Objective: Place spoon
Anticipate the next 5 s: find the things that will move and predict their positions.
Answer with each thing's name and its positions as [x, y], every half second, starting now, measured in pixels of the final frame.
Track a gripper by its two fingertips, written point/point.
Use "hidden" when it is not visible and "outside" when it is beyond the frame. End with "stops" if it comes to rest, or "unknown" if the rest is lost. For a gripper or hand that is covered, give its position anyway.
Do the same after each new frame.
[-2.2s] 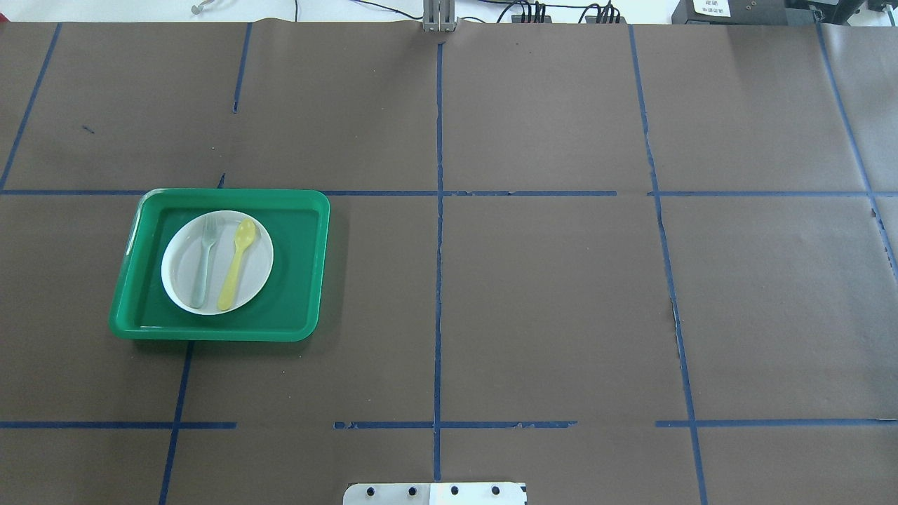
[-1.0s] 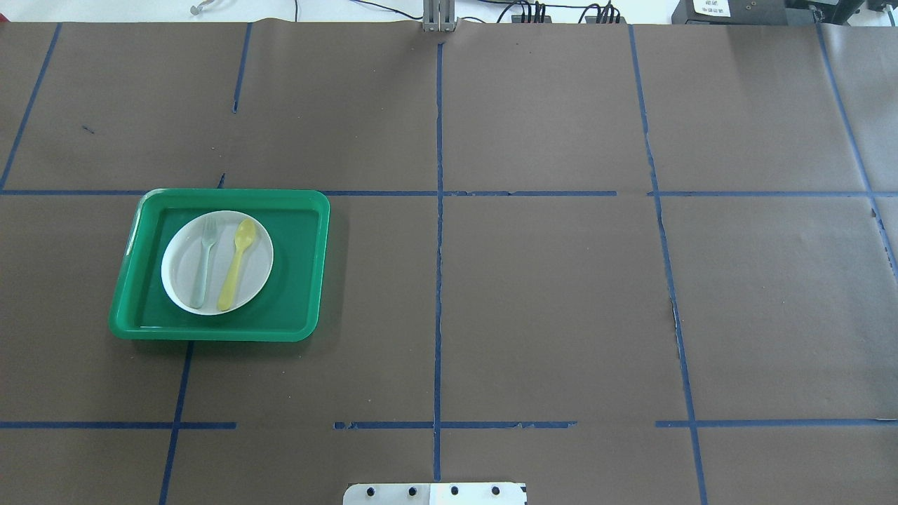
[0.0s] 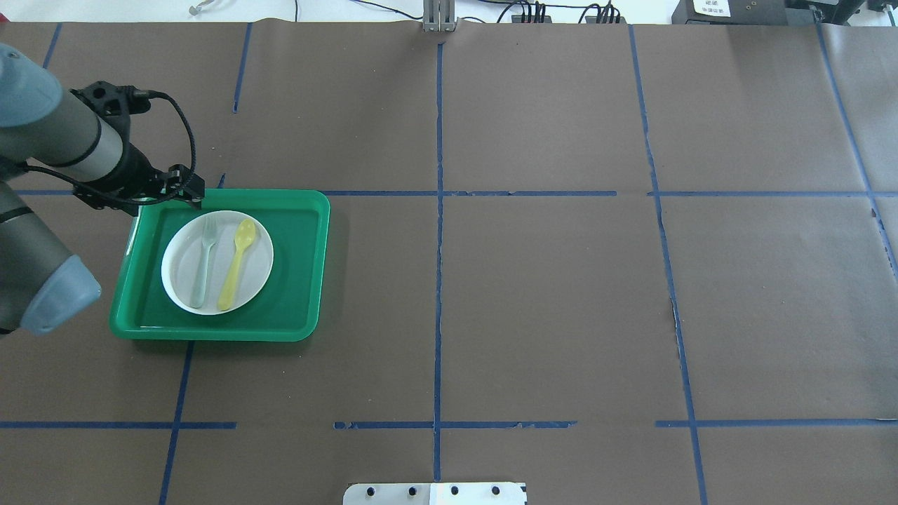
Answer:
yellow plastic spoon: [239, 261] [239, 261] [239, 261] [239, 261] [238, 261] [236, 260] [237, 253] [244, 243] [275, 244] [286, 255] [297, 265]
robot's left gripper: [139, 211]/[197, 206] [188, 243]/[238, 238] [214, 258]/[254, 255] [220, 259]/[252, 257] [222, 260]/[250, 258] [232, 260]/[241, 259] [233, 251]/[241, 250] [242, 240]/[250, 239] [270, 243]/[279, 242] [280, 261]/[288, 260] [288, 266]/[296, 265]

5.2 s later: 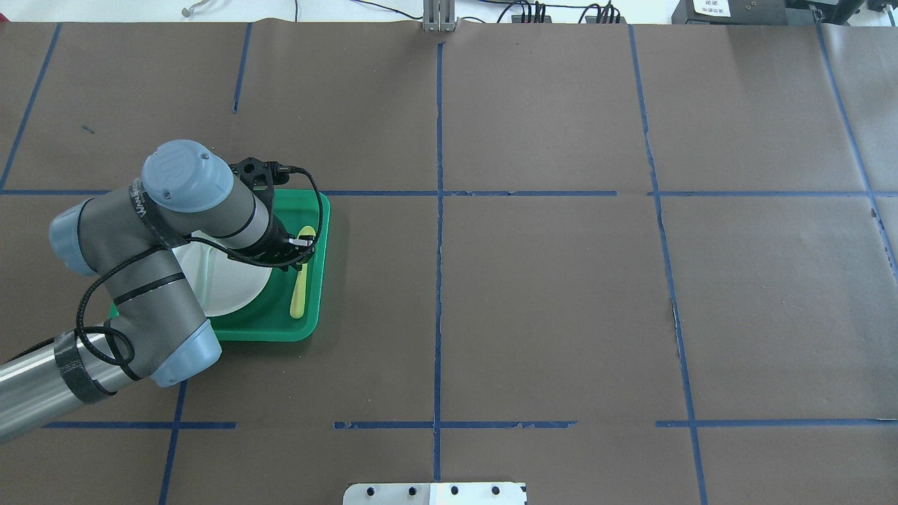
robot's left gripper: [288, 266]/[299, 265] [276, 254]/[305, 253] [212, 183]/[261, 180] [72, 87]/[138, 97] outside outside outside outside outside stops

